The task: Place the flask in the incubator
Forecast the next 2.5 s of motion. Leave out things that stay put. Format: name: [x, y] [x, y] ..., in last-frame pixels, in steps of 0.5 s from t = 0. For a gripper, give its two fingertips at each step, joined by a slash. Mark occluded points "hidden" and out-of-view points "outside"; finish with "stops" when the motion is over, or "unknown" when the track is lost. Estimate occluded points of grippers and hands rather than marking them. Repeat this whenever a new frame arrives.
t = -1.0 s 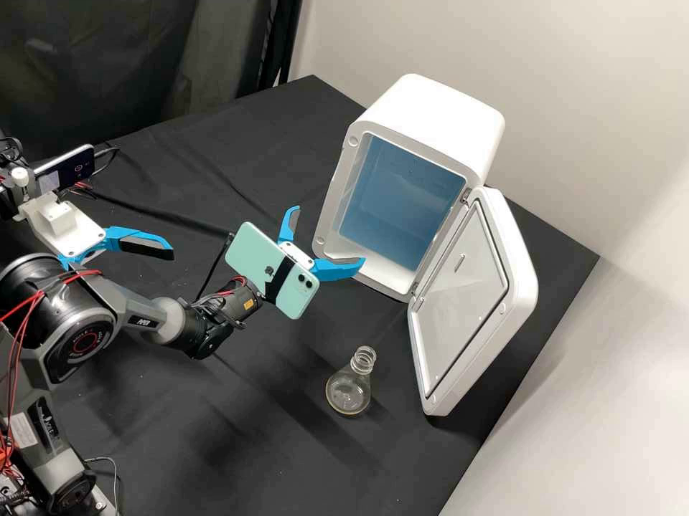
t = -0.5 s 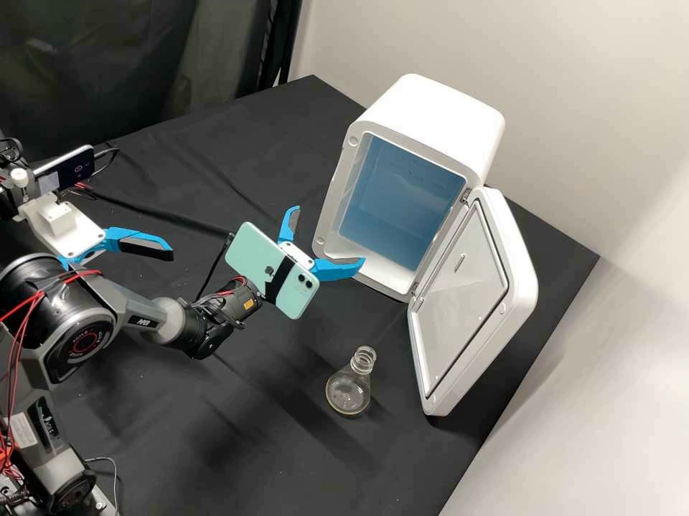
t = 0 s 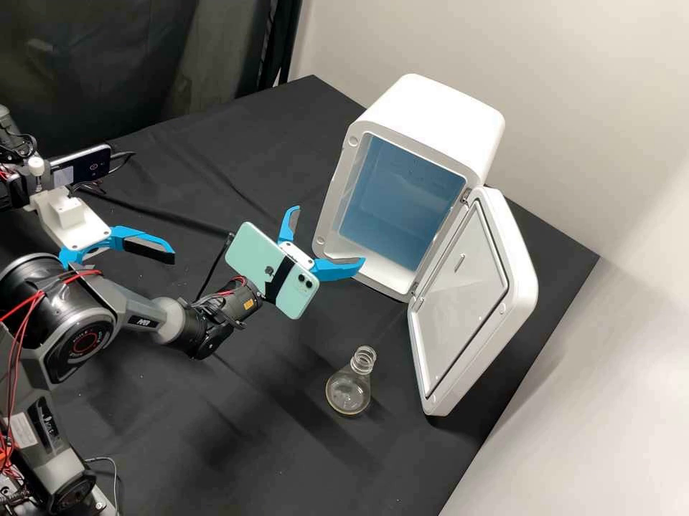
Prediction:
left gripper: [174, 259]/[97, 306] [188, 259]/[116, 308] [199, 265]/[133, 315] [202, 271]/[140, 321] [209, 275]/[149, 325] [214, 278]/[157, 328]

